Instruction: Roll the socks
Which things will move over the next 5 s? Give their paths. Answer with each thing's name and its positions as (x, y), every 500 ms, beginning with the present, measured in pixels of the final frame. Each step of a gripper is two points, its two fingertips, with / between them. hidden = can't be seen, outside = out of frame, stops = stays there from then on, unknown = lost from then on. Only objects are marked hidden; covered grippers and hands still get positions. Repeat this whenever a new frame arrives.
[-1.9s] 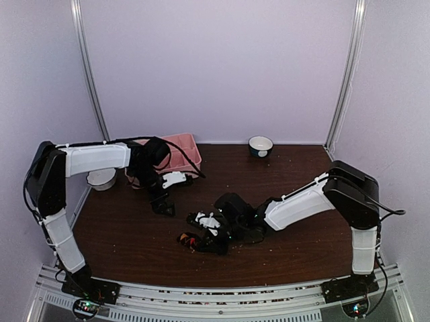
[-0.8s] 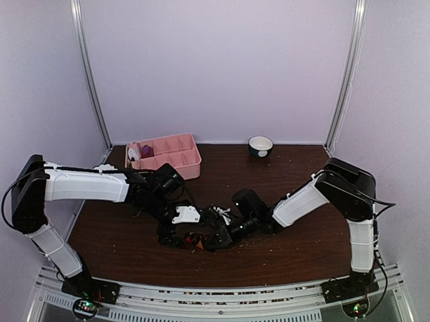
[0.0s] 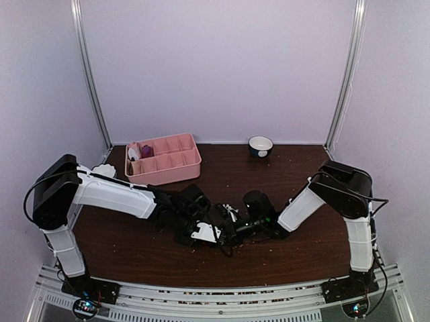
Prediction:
black argyle sock roll: (204, 240) (200, 190) (192, 189) (185, 189) (182, 189) (182, 187) (181, 187) (188, 185) (196, 171) (194, 160) (184, 161)
robot's left gripper: (202, 234)/(201, 237) (200, 192)/(200, 195) (192, 186)/(191, 188) (190, 189)/(188, 191) (188, 189)/(187, 191) (187, 190)/(185, 191) (186, 190)/(184, 192) (187, 190)/(183, 193) (186, 176)/(180, 181) (185, 164)/(174, 165) (180, 163)/(177, 164)
robot's right gripper: (207, 241)/(208, 242) (219, 213)/(231, 211) (257, 185)/(277, 183) (200, 175)/(215, 165) (187, 180)/(195, 174) (183, 187)/(191, 182) (184, 187)/(190, 184) (187, 183)/(188, 183) (205, 170)/(206, 169) (196, 157)/(197, 157) (192, 159)/(192, 159)

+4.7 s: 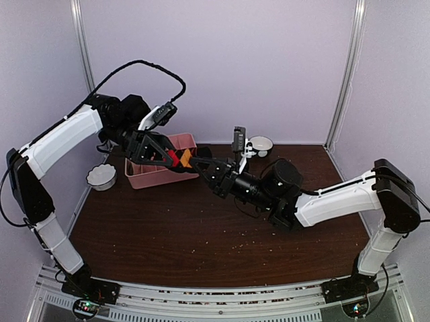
black argyle sock roll: (188, 159) (180, 162) (162, 162) (142, 160) (142, 164) (145, 166) (148, 168) stops
robot's left gripper: (182, 161)/(172, 163) (180, 163)/(177, 163) (143, 166)/(144, 169) (136, 160)/(139, 162) (137, 165)/(140, 166) (142, 165)/(145, 166) (134, 161)/(152, 167) (138, 155)/(156, 160) (80, 147)/(100, 150) (96, 172)/(117, 175) (90, 170)/(113, 174)
robot's right gripper: (192, 158)/(193, 158) (190, 162)/(192, 160) (212, 176)/(223, 172) (227, 192)/(237, 189) (227, 193)/(236, 190) (227, 194)/(236, 192) (225, 198)/(239, 195) (228, 197)/(245, 192) (298, 159)/(322, 162) (335, 178)/(361, 184) (337, 171)/(360, 178)

